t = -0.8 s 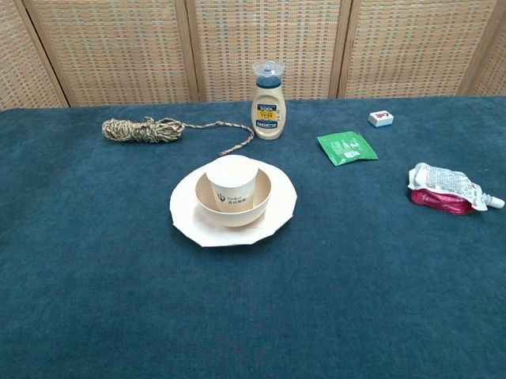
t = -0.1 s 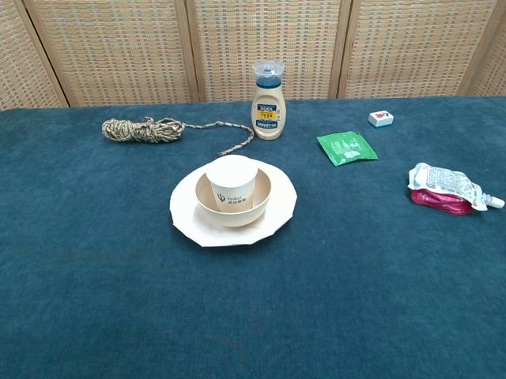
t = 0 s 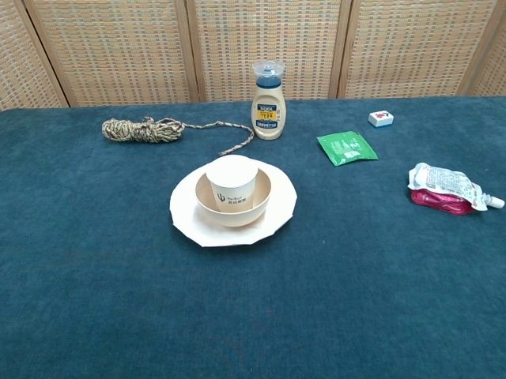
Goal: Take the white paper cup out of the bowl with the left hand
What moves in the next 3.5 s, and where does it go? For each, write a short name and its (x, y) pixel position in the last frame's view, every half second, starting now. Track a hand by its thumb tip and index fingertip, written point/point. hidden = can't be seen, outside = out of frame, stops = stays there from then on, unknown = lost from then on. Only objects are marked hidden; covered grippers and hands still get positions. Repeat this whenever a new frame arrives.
white paper cup: (233, 188) (233, 188) (233, 188) (234, 188) (233, 181) (206, 128) (96, 146) (63, 195)
left robot hand: outside outside (134, 166)/(180, 100) (198, 189)/(235, 141) (213, 178)/(237, 152) (185, 123)/(208, 95) (69, 144)/(95, 112) (36, 199)/(64, 163)

